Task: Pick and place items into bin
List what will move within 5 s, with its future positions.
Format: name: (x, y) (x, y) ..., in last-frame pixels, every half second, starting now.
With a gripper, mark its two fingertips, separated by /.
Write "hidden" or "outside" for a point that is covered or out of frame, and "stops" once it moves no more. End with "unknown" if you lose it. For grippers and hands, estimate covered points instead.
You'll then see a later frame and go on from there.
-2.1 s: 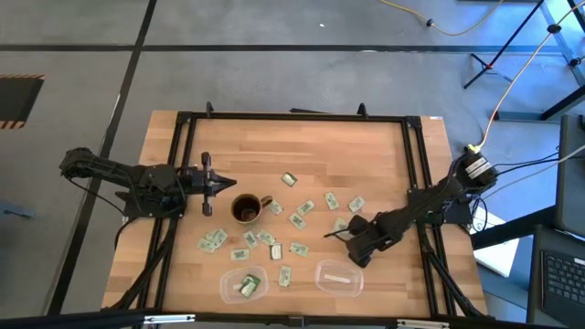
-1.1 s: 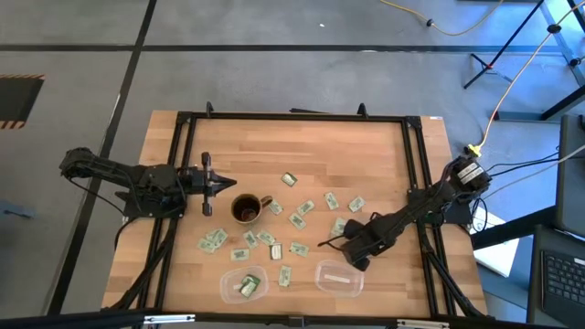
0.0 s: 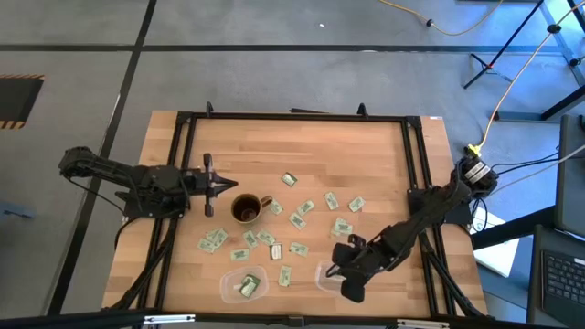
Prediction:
green and white packet 2: (343, 228) (343, 228) (343, 228) (343, 228) hidden hidden (338, 233) (338, 233) (340, 246) (342, 260) (343, 272)
robot's right gripper: (338, 275)/(339, 274) (339, 279)/(339, 278) (340, 282)/(341, 277) (355, 251)/(358, 244) (346, 231)/(348, 224) (347, 228)/(349, 221) (347, 233)/(348, 227) (349, 230)/(350, 228) (349, 232)/(349, 232) (345, 255)/(345, 255) (344, 272)/(344, 272)

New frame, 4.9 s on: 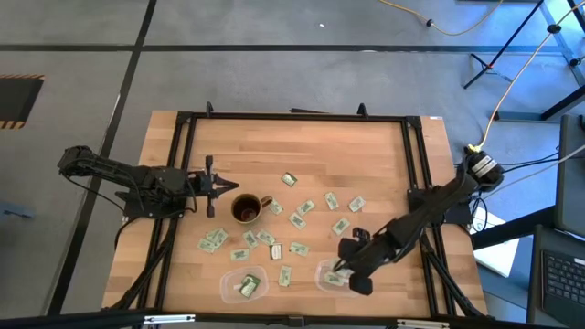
robot's right gripper: (345, 269)/(345, 269) (347, 277)/(347, 277) (347, 278)/(347, 274) (346, 245)/(347, 240) (342, 228)/(342, 224) (341, 231)/(341, 226) (340, 228)/(341, 224) (341, 227)/(341, 226) (339, 250)/(339, 250) (342, 273)/(342, 272) (341, 275)/(341, 275)

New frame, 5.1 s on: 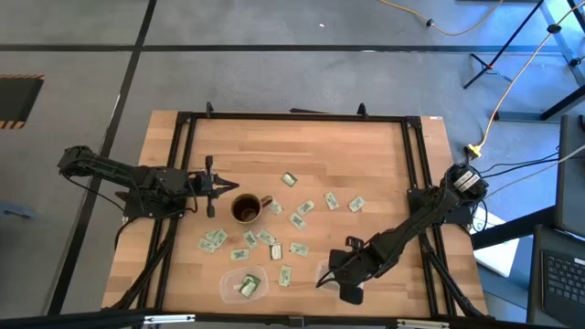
robot's right gripper: (341, 275)/(341, 275) (340, 277)/(341, 272) (356, 235)/(357, 230) (356, 207)/(358, 203) (356, 204)/(358, 201) (355, 207)/(357, 204) (356, 206)/(356, 206) (332, 236)/(332, 236) (333, 277)/(333, 277) (335, 279)/(335, 279) (339, 277)/(339, 276)

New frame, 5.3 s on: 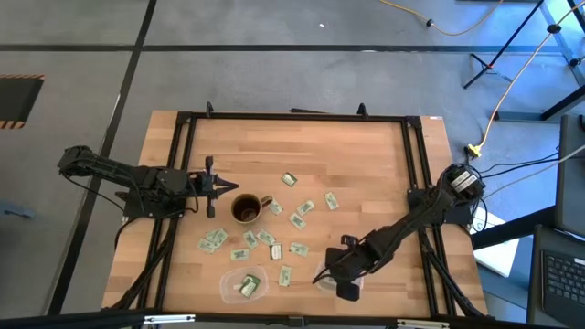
robot's right gripper: (337, 274)/(337, 273) (338, 268)/(339, 261) (337, 224)/(338, 218) (327, 208)/(327, 203) (330, 211)/(331, 206) (335, 211)/(336, 207) (336, 209)/(336, 209) (333, 211)/(333, 211) (327, 217)/(327, 217) (330, 252)/(330, 252) (343, 279)/(343, 279)

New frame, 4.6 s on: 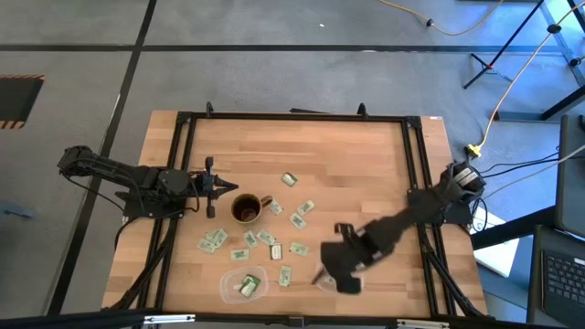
green and white packet 6: (299, 249) (299, 249) (299, 249) (299, 249) (299, 249) (299, 248) (300, 248) (305, 249) (320, 264) (331, 276) hidden
robot's right gripper: (334, 263)/(334, 263) (342, 280)/(342, 280) (345, 280)/(345, 276) (327, 271)/(326, 265) (304, 255)/(303, 250) (306, 254)/(305, 249) (307, 251)/(306, 251) (312, 254)/(312, 254) (339, 280)/(339, 280) (339, 280)/(339, 279) (337, 274)/(337, 270)

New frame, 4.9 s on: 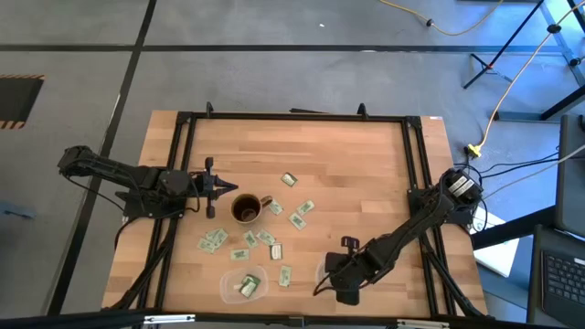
green and white packet 7: (297, 221) (297, 221) (297, 221) hidden hidden hidden hidden hidden hidden (329, 275) (329, 275)
robot's left gripper: (238, 187)/(238, 187) (238, 187)/(238, 187) (238, 187)/(238, 187) (238, 187)/(238, 187) (238, 187)/(238, 187) (238, 187)/(238, 187) (238, 187)/(238, 187) (238, 187)/(238, 187) (238, 187)/(238, 187) (240, 191)/(239, 194) (238, 205)/(236, 213)
robot's right gripper: (337, 275)/(337, 272) (328, 258)/(328, 254) (305, 230)/(305, 226) (302, 229)/(301, 225) (302, 225)/(302, 221) (303, 224)/(303, 224) (305, 228)/(305, 228) (334, 267)/(334, 267) (341, 279)/(341, 278) (343, 273)/(343, 267) (342, 249)/(342, 242)

